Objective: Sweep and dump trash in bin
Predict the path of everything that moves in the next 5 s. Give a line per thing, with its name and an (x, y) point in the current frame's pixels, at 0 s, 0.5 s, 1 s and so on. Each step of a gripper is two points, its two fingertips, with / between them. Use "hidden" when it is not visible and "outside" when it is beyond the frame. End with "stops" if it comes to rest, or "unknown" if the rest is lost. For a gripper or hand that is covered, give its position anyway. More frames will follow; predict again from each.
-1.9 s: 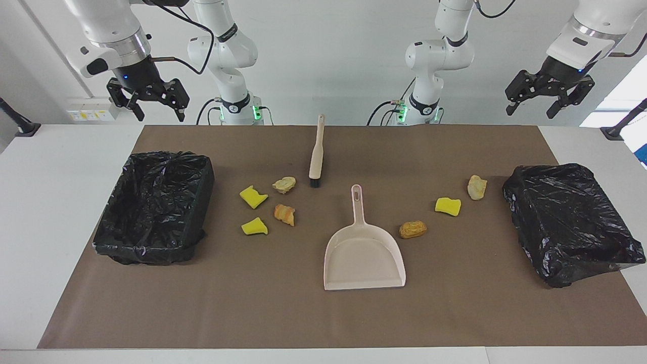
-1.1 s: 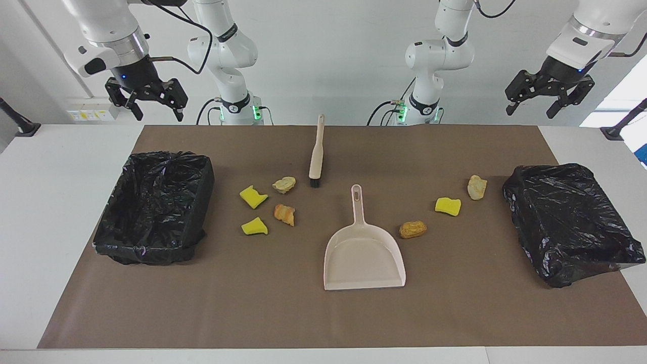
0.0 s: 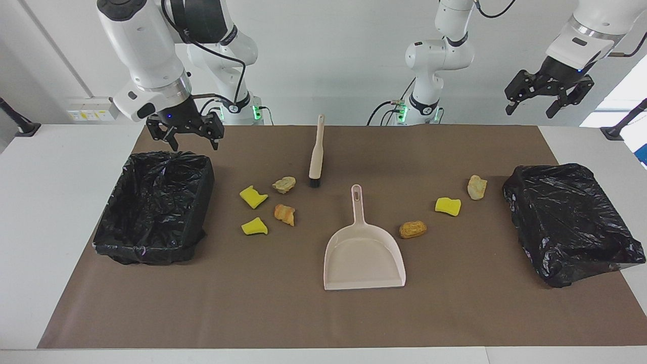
beige hand brush: (317, 155) (317, 155) (317, 155) (317, 155) (317, 155) (317, 155) (322, 153) (336, 148) (387, 143) (434, 152) (470, 164)
robot's left gripper: (506, 109)/(544, 112) (421, 95)/(455, 100) (347, 98)/(375, 102) (308, 123)/(332, 123) (305, 128)/(328, 128) (305, 128)/(327, 128) (319, 129)/(326, 129) (341, 114)/(348, 113) (388, 114)/(394, 111) (433, 136)/(439, 131) (447, 140)/(453, 136)
robot's right gripper: (197, 176)/(233, 174) (247, 197)/(280, 197) (249, 199)/(282, 199) (248, 200)/(281, 200) (248, 200)/(281, 200) (248, 200)/(281, 200) (248, 200)/(282, 200) (251, 199)/(284, 199) (296, 187)/(327, 189) (328, 198)/(357, 200) (343, 198)/(371, 198)

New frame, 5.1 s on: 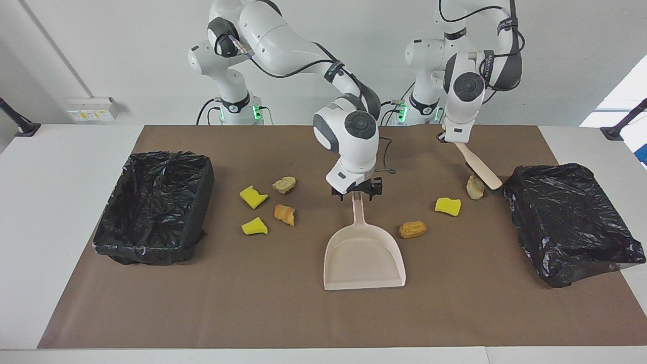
beige hand brush: (479, 167) (479, 169) (470, 173) (450, 177) (456, 180) (457, 187) (441, 200) (392, 190) (386, 184) (399, 175) (396, 165)
beige dustpan: (363, 250) (363, 250) (360, 250) (351, 232) (344, 216) (346, 209) (357, 208) (359, 208) (359, 211) (356, 218) (343, 223)
yellow sponge piece: (448, 206) (448, 206) (444, 208) (427, 213) (422, 214) (417, 214) (406, 213) (374, 208) (363, 209) (356, 218) (342, 223)
brown bread roll: (412, 230) (412, 230) (412, 230) (412, 230) (412, 230) (412, 230) (412, 230) (387, 230) (377, 233) (369, 241) (351, 248)
pale bread chunk: (476, 187) (477, 188) (468, 192) (445, 200) (440, 201) (436, 200) (423, 198) (376, 192) (364, 193) (361, 200) (350, 204)
robot's left gripper: (451, 140)/(457, 136) (452, 141)/(459, 138) (443, 146)/(451, 145) (437, 142)/(445, 141) (448, 147)/(456, 146) (446, 166)/(453, 165) (415, 168)/(422, 168) (376, 158)/(384, 158) (377, 154)/(384, 154) (391, 139)/(398, 138) (378, 125)/(385, 124)
robot's right gripper: (342, 199)/(370, 199) (351, 201)/(361, 201) (339, 198)/(349, 197) (303, 195)/(311, 189) (293, 198)/(296, 189) (306, 202)/(308, 194) (312, 202)/(314, 194) (312, 202)/(314, 194) (312, 202)/(314, 194) (308, 204)/(311, 196) (268, 198)/(274, 190)

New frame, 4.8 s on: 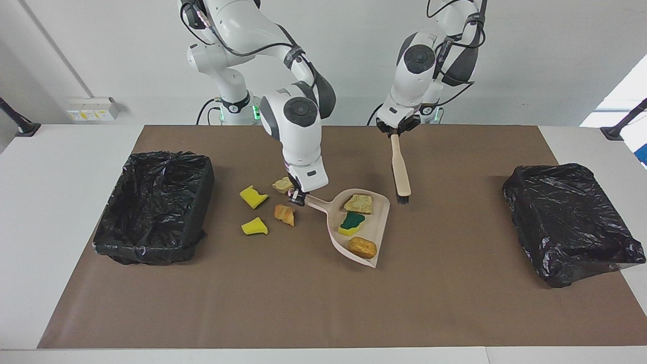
beige hand brush: (399, 169) (389, 159) (365, 147) (352, 144) (354, 143) (355, 142) (355, 142) (355, 142) (355, 142) (355, 142) hidden
beige dustpan: (353, 222) (325, 224) (214, 208) (136, 194) (111, 185) (101, 181) (96, 178) (92, 173) (152, 184) (238, 214) (312, 236)
yellow sponge piece: (352, 222) (323, 223) (214, 207) (136, 193) (115, 185) (128, 190) (144, 197) (157, 202) stops
brown bread roll: (362, 247) (329, 250) (214, 235) (134, 220) (113, 210) (114, 208) (124, 211) (133, 211) stops
pale bread chunk: (358, 204) (334, 204) (230, 188) (154, 174) (132, 166) (132, 167) (150, 178) (166, 188) hidden (170, 189) (170, 189)
robot's left gripper: (385, 130)/(393, 129) (357, 118)/(364, 117) (344, 117)/(351, 117) (345, 118)/(352, 118) (346, 117)/(355, 116) (345, 128)/(370, 127) (394, 126)/(425, 129) (480, 105)/(517, 110) (488, 104)/(527, 109) stops
robot's right gripper: (288, 202)/(293, 194) (208, 190)/(216, 181) (108, 178)/(117, 169) (55, 162)/(64, 153) (31, 152)/(39, 143) (32, 156)/(39, 146) (21, 152)/(27, 142) (21, 132)/(28, 122) (95, 134)/(107, 127) (216, 157)/(228, 154) (300, 183)/(310, 182)

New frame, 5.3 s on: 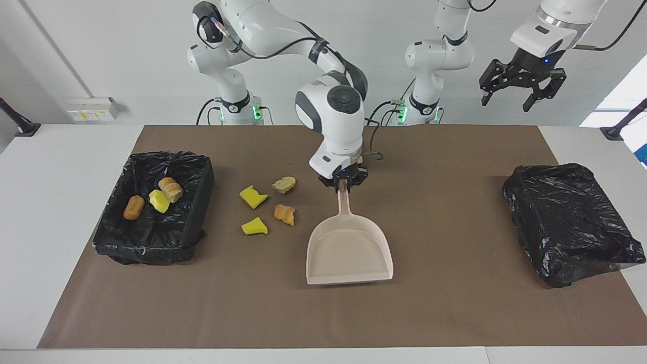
beige hand brush: hidden hidden hidden (355, 142) (355, 142) (355, 142) (355, 142) (355, 142) (346, 145) (303, 160) (259, 183)
beige dustpan: (349, 244) (376, 248) (380, 249) (380, 249) (380, 249) (380, 249) (380, 249) (380, 249) (377, 248) (382, 237) (389, 221)
robot's left gripper: (487, 103)/(526, 108) (489, 100)/(528, 105) (492, 101)/(530, 105) (491, 108)/(531, 113) (438, 150)/(475, 155) (374, 198)/(405, 202) (364, 207)/(392, 210) (367, 212)/(384, 213) (374, 211)/(383, 212) (411, 201)/(420, 207) (405, 189)/(411, 196)
robot's right gripper: (335, 191)/(346, 191) (365, 201)/(374, 200) (353, 182)/(377, 181) (338, 135)/(365, 133) (335, 121)/(359, 120) (342, 120)/(365, 119) (342, 121)/(365, 120) (351, 124)/(358, 123) (343, 125)/(349, 124) (298, 126)/(305, 127) (248, 160)/(255, 160)

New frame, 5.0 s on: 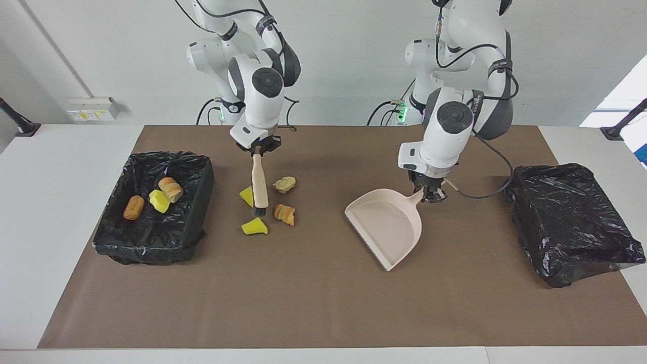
beige hand brush: (259, 183) (264, 187) (294, 179) (291, 178) (272, 177) (283, 171) (322, 163) (295, 186) (301, 198) (331, 175) (333, 170)
beige dustpan: (390, 222) (364, 202) (356, 189) stops
yellow sponge piece: (253, 196) (257, 194) (289, 185) (300, 188) (303, 191) (319, 190) (346, 185) (354, 186) (358, 186) (363, 183) (363, 183)
yellow sponge piece: (255, 226) (258, 225) (284, 214) (292, 209) (293, 206) (310, 202) (343, 197) (353, 198) (362, 197) (372, 191) (372, 191)
pale ridged pastry piece: (284, 185) (284, 185) (308, 176) (313, 175) (313, 176) (318, 176) (328, 177) (331, 180) (336, 181) (344, 177) (346, 177)
orange croissant piece: (285, 214) (285, 214) (306, 215) (308, 216) (308, 216) (310, 217) (314, 219) (315, 219) (330, 214) (357, 204) (357, 204)
robot's left gripper: (407, 190)/(413, 197) (393, 181)/(397, 189) (386, 172)/(389, 179) (387, 171)/(390, 178) (387, 172)/(390, 179) (387, 172)/(390, 179) (387, 172)/(390, 179) (390, 173)/(393, 180) (390, 173)/(394, 180) (390, 173)/(394, 180) (395, 175)/(398, 182)
robot's right gripper: (248, 159)/(256, 160) (257, 159)/(264, 159) (284, 152)/(291, 151) (267, 143)/(275, 141) (250, 150)/(257, 148) (290, 149)/(297, 147) (321, 135)/(328, 132) (272, 160)/(279, 158) (285, 174)/(292, 172) (318, 146)/(325, 143) (309, 143)/(316, 141)

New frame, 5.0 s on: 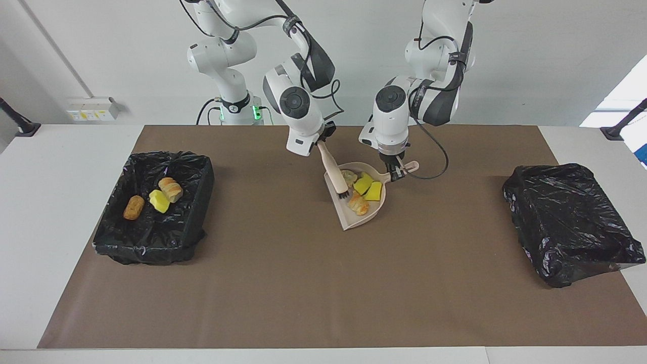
beige hand brush: (334, 170) (319, 156) (337, 147) (335, 155) (329, 158) (326, 162) stops
beige dustpan: (360, 191) (418, 180) (492, 168) (560, 157) (611, 168) (622, 175) (628, 179) (633, 185) (622, 190) (540, 207) (469, 222)
yellow sponge piece: (363, 183) (421, 173) (495, 161) (562, 150) (608, 159) (612, 167) (595, 179) (571, 196) (572, 199) hidden (572, 200)
yellow sponge piece: (372, 191) (433, 183) (510, 172) (582, 157) (629, 165) (633, 173) (614, 186) (588, 203) (592, 216) (589, 209) (589, 209)
pale ridged pastry piece: (346, 177) (401, 165) (473, 153) (537, 143) (580, 155) (587, 163) (572, 171) (551, 182) (550, 183) hidden (550, 183)
orange croissant piece: (357, 204) (414, 194) (489, 181) (562, 171) (607, 183) (604, 191) (579, 199) (548, 211) (546, 212) hidden (546, 212)
robot's left gripper: (397, 175)/(400, 182) (453, 165)/(456, 172) (552, 152)/(558, 159) (632, 129)/(642, 136) outside outside outside outside outside (583, 179)/(591, 188) (465, 191)/(474, 197)
robot's right gripper: (308, 142)/(315, 140) (308, 125)/(315, 124) (333, 119)/(340, 119) (331, 130)/(338, 130) (325, 133)/(331, 133) (322, 138)/(329, 138) (321, 142)/(331, 142) (321, 141)/(340, 141) (313, 134)/(339, 133) (277, 131)/(306, 130) (218, 138)/(250, 137)

